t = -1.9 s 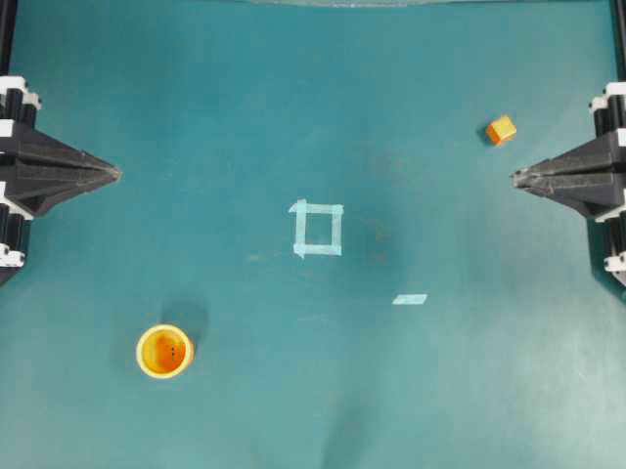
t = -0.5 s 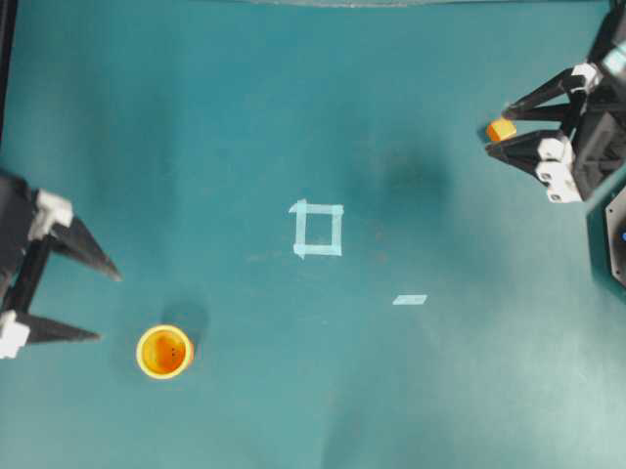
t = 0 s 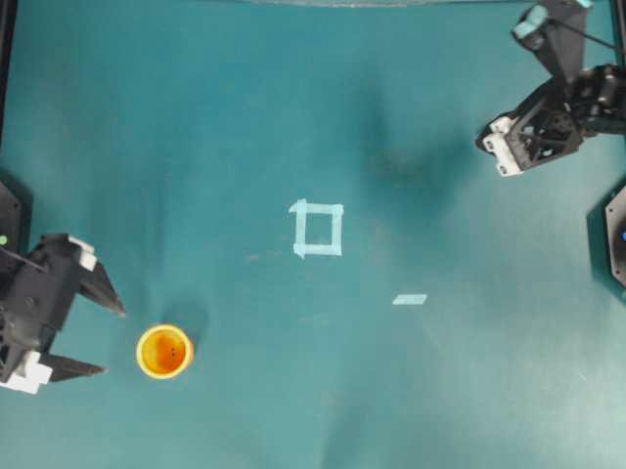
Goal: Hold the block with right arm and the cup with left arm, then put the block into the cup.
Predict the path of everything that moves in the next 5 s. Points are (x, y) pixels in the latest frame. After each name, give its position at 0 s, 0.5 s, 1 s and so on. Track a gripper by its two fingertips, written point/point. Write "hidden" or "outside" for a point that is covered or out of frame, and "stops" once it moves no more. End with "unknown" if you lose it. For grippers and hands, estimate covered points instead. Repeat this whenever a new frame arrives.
orange cup: (164, 352) (164, 352) (164, 352) (177, 343) (223, 289) (293, 218) (319, 199) (327, 193) stops
orange block: hidden hidden hidden hidden (500, 134) hidden hidden hidden hidden (377, 151) (348, 167)
robot's left gripper: (128, 307)/(100, 374) (138, 311)/(113, 376) (162, 320)/(141, 383) (207, 321)/(189, 382) (243, 280)/(236, 329) (316, 198)/(321, 247) (345, 191)/(346, 241) (352, 180)/(355, 231) (349, 181)/(351, 231) stops
robot's right gripper: (471, 146)/(514, 114) (469, 132)/(516, 99) (470, 131)/(517, 99) (468, 131)/(515, 99) (486, 133)/(534, 104) (482, 129)/(530, 103) (474, 132)/(520, 107) (486, 138)/(522, 119) (416, 142)/(442, 117) (361, 163)/(378, 127) (328, 202)/(341, 160)

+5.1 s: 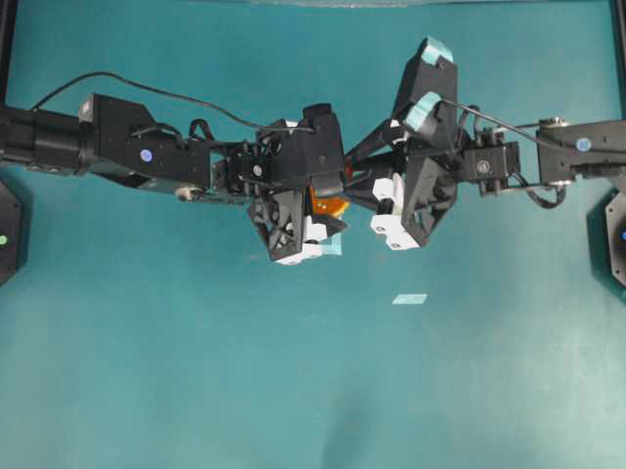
robot's right gripper: (326, 203)/(338, 160) (330, 203)/(346, 155) (330, 206)/(349, 150) stops

